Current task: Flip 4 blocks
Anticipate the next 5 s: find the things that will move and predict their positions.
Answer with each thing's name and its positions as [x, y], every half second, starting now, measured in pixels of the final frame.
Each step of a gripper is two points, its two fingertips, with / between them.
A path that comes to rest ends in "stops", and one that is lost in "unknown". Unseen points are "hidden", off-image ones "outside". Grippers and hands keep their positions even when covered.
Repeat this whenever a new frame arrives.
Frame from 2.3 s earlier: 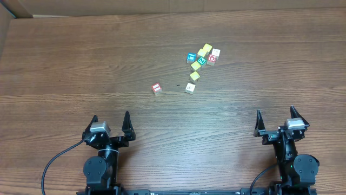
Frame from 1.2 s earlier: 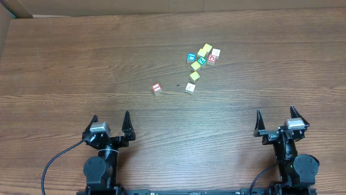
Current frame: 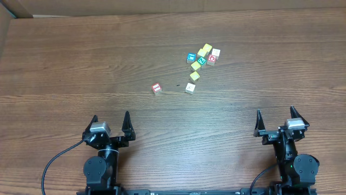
robot's right gripper: [259, 110]/[290, 107] [259, 110]/[290, 107] [259, 110]/[290, 107] [258, 110]/[290, 107] [259, 110]/[289, 107] [259, 110]/[288, 108] [258, 110]/[288, 108] [259, 111]/[289, 109] [260, 103]/[290, 100] [261, 86]/[291, 85] [250, 79]/[276, 82]

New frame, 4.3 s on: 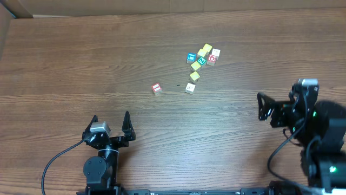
robot's right gripper: [259, 95]/[288, 93] [257, 82]/[286, 85] [247, 79]/[265, 81] [252, 81]/[253, 81] [241, 85]/[241, 85] [236, 84]/[242, 84] [236, 81]/[248, 83] [226, 83]/[240, 83] [217, 87]/[231, 86] [216, 85]/[233, 84] [217, 91]/[232, 91]

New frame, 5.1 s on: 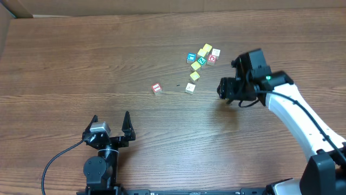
green letter Z block: [202, 62] [202, 62] [202, 62] [200, 63] [195, 66] hidden hidden hidden hidden hidden hidden
yellow block: [202, 54] [202, 54] [202, 54] [201, 55] [196, 58] hidden hidden hidden hidden hidden hidden
yellow block: [208, 49] [208, 49] [208, 49] [207, 51] [204, 59] hidden hidden hidden hidden hidden hidden
red round-letter block: [211, 60] [211, 60] [211, 60] [211, 62] [211, 68] [211, 70] [211, 72] [211, 73] [211, 73] hidden hidden
white block: [216, 54] [216, 54] [216, 54] [216, 56] [216, 62] hidden hidden hidden hidden hidden hidden
robot's right gripper: [218, 90]/[234, 91] [206, 39]/[209, 39] [207, 21]/[207, 21] [212, 39]/[212, 39] [209, 56]/[209, 56] [207, 45]/[209, 45] [191, 73]/[209, 73] [192, 78]/[209, 79] [181, 85]/[197, 85] [186, 86]/[197, 88] [189, 88]/[196, 89]

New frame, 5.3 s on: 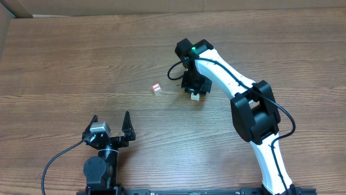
white picture block: [195, 96] [197, 103] [198, 105] stops
robot's right gripper: [194, 94]/[201, 95] [195, 106]/[203, 106] [193, 103]/[207, 104] [194, 102]/[205, 103] [189, 102]/[201, 102] [185, 88]/[198, 88] [167, 77]/[185, 75] [157, 77]/[181, 73] [161, 73]/[175, 71] [155, 81]/[169, 77] [153, 90]/[164, 85]

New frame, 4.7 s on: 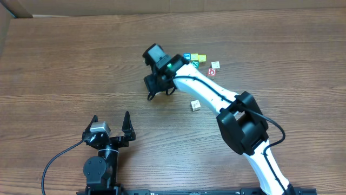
red letter I block: [157, 89] hidden hidden [170, 100] [182, 109] [185, 110] stops
robot's right gripper: [151, 89]/[164, 83] [153, 88]/[163, 84] [156, 89]/[162, 86] [168, 99]/[173, 96] [181, 106]/[186, 103] [179, 106]/[191, 101] [177, 107]/[177, 107] [180, 109]/[180, 109] [178, 112]/[178, 112] [180, 113]/[180, 113] [182, 111]/[182, 111]

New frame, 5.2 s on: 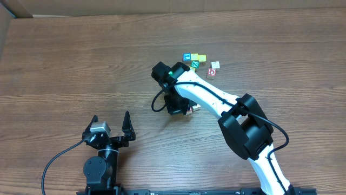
robot's right gripper: [183, 111]/[183, 111] [183, 108]/[183, 108] [187, 95]/[187, 95] [198, 110]/[198, 110] [192, 119]/[192, 119] [191, 119]/[191, 119] [191, 116]/[191, 116] [191, 115]/[191, 115] [190, 113]/[190, 113] [194, 100]/[194, 100] [214, 97]/[214, 97]

